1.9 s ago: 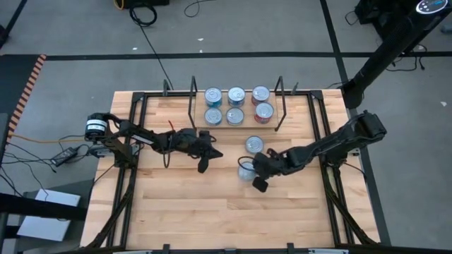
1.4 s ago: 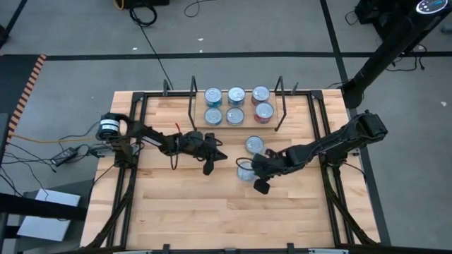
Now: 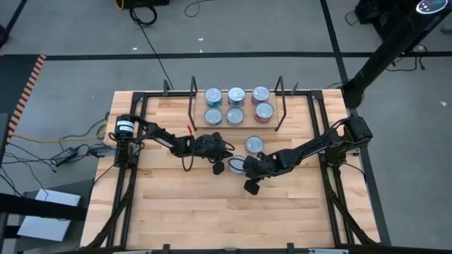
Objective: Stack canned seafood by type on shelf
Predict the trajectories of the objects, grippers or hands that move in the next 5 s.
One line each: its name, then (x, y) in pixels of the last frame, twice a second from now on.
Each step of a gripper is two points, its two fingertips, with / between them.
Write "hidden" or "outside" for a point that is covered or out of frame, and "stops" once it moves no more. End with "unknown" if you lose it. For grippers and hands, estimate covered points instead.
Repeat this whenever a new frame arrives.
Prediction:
robot's left gripper: (233, 155)/(233, 155) (232, 155)/(232, 156) (233, 160)/(233, 161) (233, 163)/(233, 163) (226, 156)/(226, 157) (217, 159)/(217, 159) (211, 159)/(211, 159) stops
robot's right gripper: (246, 176)/(246, 176) (239, 170)/(239, 170) (234, 163)/(234, 163) (232, 159)/(233, 159) (231, 160)/(231, 160) (237, 161)/(237, 159) (232, 163)/(232, 157) (239, 170)/(237, 160) (235, 173)/(232, 161) (237, 175)/(232, 163) (235, 173)/(232, 166)

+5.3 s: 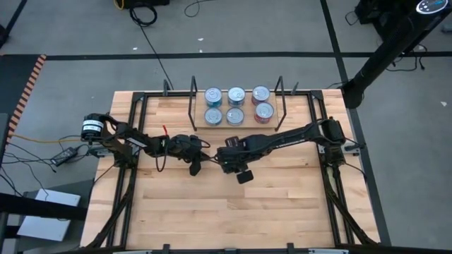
robot's right gripper: (234, 167)/(232, 160) (232, 140)/(231, 133) (231, 117)/(230, 110) (235, 115)/(234, 109) (236, 117)/(234, 110) (236, 119)/(234, 111) (235, 118)/(234, 110) (237, 120)/(236, 110) (238, 121)/(237, 112) (234, 119)/(235, 112) (233, 111)/(233, 111)

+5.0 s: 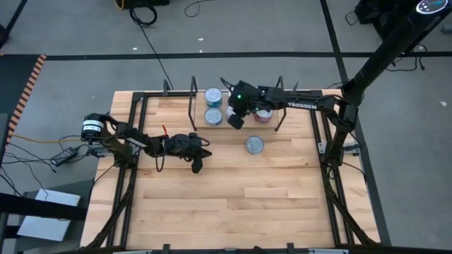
teal-label seafood can: (254, 145) (254, 145) (254, 145) (251, 154) (246, 167) (246, 167) (246, 167) (240, 170) (236, 173) (238, 180) (240, 184)
robot's left gripper: (212, 154)/(212, 154) (212, 154)/(212, 154) (213, 153)/(213, 153) (216, 151)/(216, 151) (226, 154)/(226, 155) (241, 155)/(241, 155) (240, 155)/(240, 155) (235, 162)/(235, 162) (231, 160)/(231, 160) (234, 173)/(234, 173) (239, 171)/(239, 171)
robot's right gripper: (233, 111)/(233, 111) (233, 129)/(233, 129) (253, 148)/(254, 148) (255, 160)/(255, 160) (249, 176)/(249, 176) (261, 187)/(261, 187) (259, 165)/(259, 165) (247, 175)/(247, 175) (246, 179)/(246, 179) (249, 189)/(249, 189) (251, 199)/(251, 199)

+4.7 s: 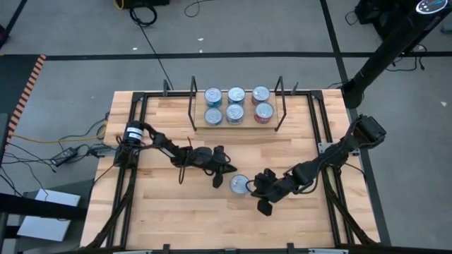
robot's left gripper: (236, 171)/(236, 171) (239, 172)/(239, 172) (238, 172)/(238, 173) (238, 173)/(238, 174) (237, 182)/(237, 182) (238, 177)/(238, 178) (236, 173)/(235, 173) (231, 171)/(231, 173) (228, 173)/(228, 181) stops
robot's right gripper: (251, 195)/(251, 195) (248, 199)/(248, 198) (242, 193)/(242, 193) (238, 186)/(238, 186) (235, 185)/(235, 185) (235, 185)/(235, 184) (246, 199)/(246, 199) (243, 185)/(243, 185) (242, 185)/(243, 182) (241, 178)/(244, 171) (245, 185)/(246, 182)

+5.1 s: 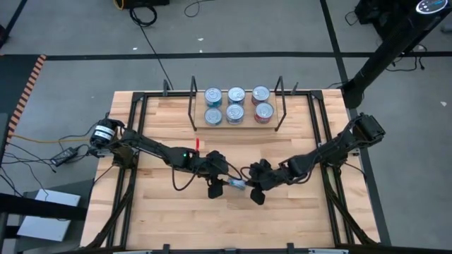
teal-label seafood can: (237, 183) (236, 183) (235, 182) (236, 176) (235, 170) (230, 171) (226, 171) (222, 170) (222, 171) (232, 180) (234, 182)
robot's left gripper: (228, 174)/(229, 183) (228, 173)/(229, 183) (230, 180)/(230, 189) (232, 173)/(232, 175) (230, 167)/(230, 167) (235, 171)/(235, 171) (232, 170)/(232, 170) (221, 162)/(221, 162) (215, 161)/(215, 161) (224, 173)/(224, 173) (227, 166)/(227, 166)
robot's right gripper: (246, 185)/(246, 184) (245, 185)/(245, 184) (243, 179)/(244, 178) (241, 180)/(242, 179) (240, 172)/(240, 171) (248, 171)/(249, 170) (245, 177)/(246, 176) (240, 181)/(241, 181) (234, 176)/(234, 176) (236, 176)/(236, 176) (239, 178)/(239, 177)

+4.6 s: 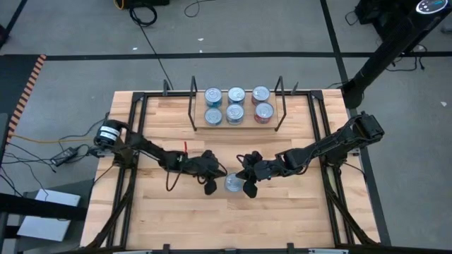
robot's right gripper: (236, 177)/(236, 176) (241, 180)/(241, 180) (243, 187)/(243, 186) (239, 195)/(239, 194) (235, 191)/(235, 190) (236, 193)/(236, 193) (234, 190)/(234, 190) (226, 186)/(226, 186) (226, 185)/(226, 185) (226, 181)/(226, 180) (225, 179)/(226, 178)

